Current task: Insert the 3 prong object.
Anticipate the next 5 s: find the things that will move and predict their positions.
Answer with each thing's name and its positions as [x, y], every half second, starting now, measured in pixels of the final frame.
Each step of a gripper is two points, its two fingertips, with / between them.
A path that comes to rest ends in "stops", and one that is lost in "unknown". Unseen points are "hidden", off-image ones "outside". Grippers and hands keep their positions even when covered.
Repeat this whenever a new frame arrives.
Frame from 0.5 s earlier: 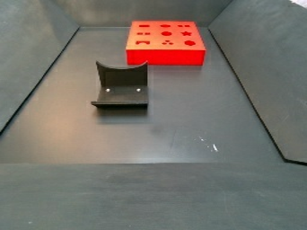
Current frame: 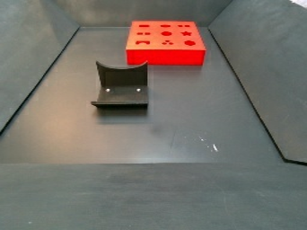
brown three-prong peg: hidden hidden hidden [163, 4] [164, 8] [167, 12] [170, 14] [168, 16] [167, 18] stops
robot gripper: outside outside outside outside outside [158, 6]/[172, 2] [161, 7]/[176, 3] [159, 10]/[174, 6] [158, 13]/[172, 8] [159, 14]/[173, 9] [160, 16]/[174, 11]

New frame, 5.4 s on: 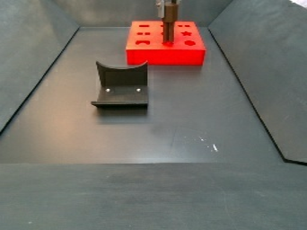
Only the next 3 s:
brown three-prong peg: [170, 21] [171, 23] [170, 26] [172, 33] stops
robot gripper: [162, 17]/[176, 12] [163, 20]/[177, 15] [162, 25]/[175, 20] [164, 34]/[177, 28] stops

